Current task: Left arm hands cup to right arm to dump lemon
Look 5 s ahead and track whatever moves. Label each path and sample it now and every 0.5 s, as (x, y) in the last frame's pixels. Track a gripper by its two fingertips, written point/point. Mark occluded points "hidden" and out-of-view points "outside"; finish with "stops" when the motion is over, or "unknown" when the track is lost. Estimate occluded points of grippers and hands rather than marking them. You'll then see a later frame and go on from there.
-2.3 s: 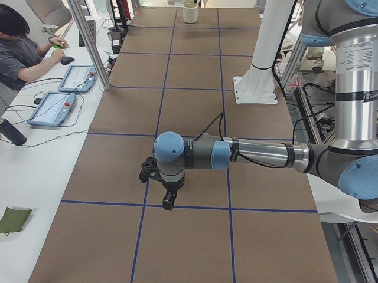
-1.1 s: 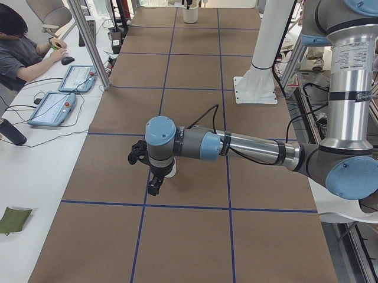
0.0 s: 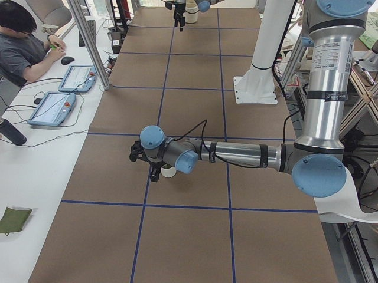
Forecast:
white cup with handle: (168, 168) (168, 168) (168, 168) (168, 167) (167, 160) (154, 137) (142, 114) (144, 97) (153, 82) (161, 68) (163, 65)
robot's left gripper: (157, 178)/(163, 160) (159, 178)/(164, 162) (163, 174)/(165, 166) (164, 173)/(166, 167) (164, 163)/(164, 163) (153, 147)/(153, 147) (141, 117)/(140, 117) (144, 88)/(144, 88) (157, 73)/(157, 73) (165, 68)/(165, 68) (169, 67)/(169, 66)
robot's right gripper: (181, 31)/(176, 27) (181, 33)/(176, 29) (181, 33)/(176, 29) (181, 34)/(176, 29) (179, 33)/(173, 29) (172, 39)/(165, 33) (169, 52)/(161, 43) (173, 65)/(165, 56) (174, 71)/(167, 61) stops

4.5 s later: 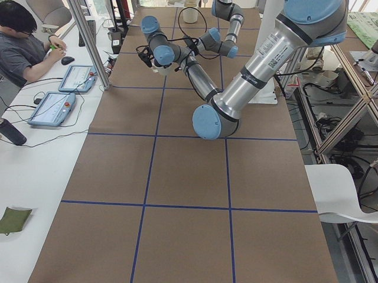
white cup with handle: (162, 67) (163, 65) (165, 63) (166, 63) (167, 63) (167, 62) (167, 60) (164, 46) (161, 33) (168, 19) (178, 11)
robot's left gripper: (166, 68)/(165, 67) (170, 67)/(169, 66) (173, 66)/(172, 65) (175, 64)/(174, 64) (175, 63)/(175, 63) (177, 65)/(173, 60) (171, 70)/(164, 58) (155, 92)/(153, 78) (141, 122)/(147, 109) (134, 147)/(145, 134) (133, 155)/(145, 142)
robot's right gripper: (174, 70)/(168, 60) (174, 70)/(168, 59) (174, 70)/(167, 59) (174, 70)/(167, 59) (174, 70)/(167, 59) (174, 70)/(168, 60) (174, 70)/(168, 60) (167, 62)/(162, 54) (164, 43)/(159, 37) (170, 26)/(166, 20) (183, 16)/(180, 11)

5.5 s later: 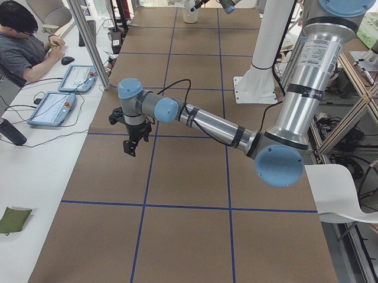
white cup with handle: (189, 6) (189, 5) (190, 3) (190, 2) (191, 1) (191, 1) (190, 1) (189, 1) (188, 1) (180, 5) (172, 9)
robot's left gripper: (134, 156)/(146, 142) (134, 155)/(146, 142) (134, 155)/(146, 142) (133, 155)/(146, 142) (133, 154)/(146, 141) (133, 153)/(146, 140) (133, 153)/(146, 140) (134, 154)/(146, 141) (135, 157)/(147, 143) (138, 156)/(149, 142) (141, 144)/(149, 129)
robot's right gripper: (191, 11)/(189, 9) outside/(193, 4) outside/(195, 1) outside outside outside outside outside outside outside/(182, 5) (174, 10)/(172, 13)

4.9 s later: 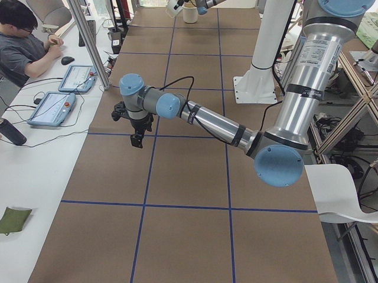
white cup with handle: (173, 8) (166, 13) (160, 17) (156, 24) (159, 38) hidden hidden hidden (162, 60) hidden hidden
robot's left gripper: (141, 146)/(149, 131) (144, 127)/(149, 111) (149, 108)/(150, 92) (159, 90)/(158, 75) (165, 81)/(160, 68) (164, 75)/(159, 63) (165, 68)/(160, 56) (166, 66)/(162, 54) (167, 65)/(164, 57) (167, 66)/(164, 59) (166, 67)/(164, 61)
robot's right gripper: (174, 9)/(173, 13) (171, 17)/(167, 15) (163, 23)/(157, 19) (157, 31)/(152, 25) (158, 49)/(154, 40) (159, 60)/(155, 50) (163, 67)/(159, 57) (166, 68)/(162, 57) (166, 68)/(163, 58) stops

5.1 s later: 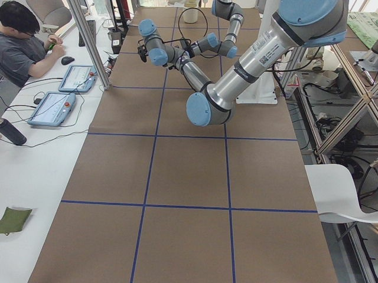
white cup with handle: hidden hidden hidden hidden (164, 64) (164, 66) (163, 69) (163, 74) (161, 82) (160, 90) (157, 109)
robot's left gripper: (166, 67)/(164, 61) (167, 67)/(166, 62) (167, 66)/(167, 64) (167, 65)/(167, 65) (167, 66)/(166, 65) (165, 68)/(165, 67) (163, 71)/(163, 70) (158, 72)/(158, 72) (155, 74)/(155, 73) (157, 89)/(157, 88) (152, 109)/(153, 109)
robot's right gripper: (168, 68)/(165, 58) (169, 68)/(165, 58) (169, 68)/(165, 58) (169, 69)/(166, 57) (171, 66)/(166, 54) (178, 64)/(173, 53) (180, 60)/(174, 49) (169, 55)/(163, 46) (165, 44)/(161, 37) (166, 31)/(164, 24) (169, 22)/(167, 15)

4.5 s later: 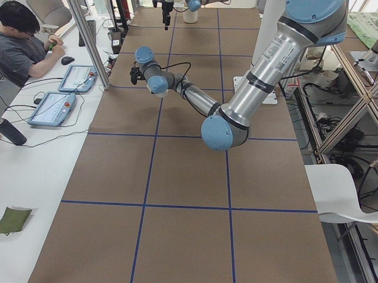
white cup with handle: (160, 90) (157, 111) (160, 127) (164, 143) (167, 159) (168, 161) hidden hidden hidden hidden hidden
robot's left gripper: (157, 90)/(157, 90) (152, 111)/(152, 110) (154, 139)/(154, 138) (162, 157)/(162, 157) (163, 160)/(164, 158) (155, 165)/(163, 151) (146, 187)/(157, 170) (153, 212)/(163, 191) (160, 212)/(167, 190) (158, 200)/(165, 179) (157, 196)/(164, 175)
robot's right gripper: (166, 30)/(164, 24) (170, 21)/(167, 14) (174, 12)/(171, 5) (178, 8)/(176, 2) (182, 9)/(179, 3) (182, 9)/(179, 3) (182, 9)/(180, 3) (183, 8)/(180, 3) (184, 6)/(183, 0) (187, 6)/(185, 0) (188, 6)/(186, 0)

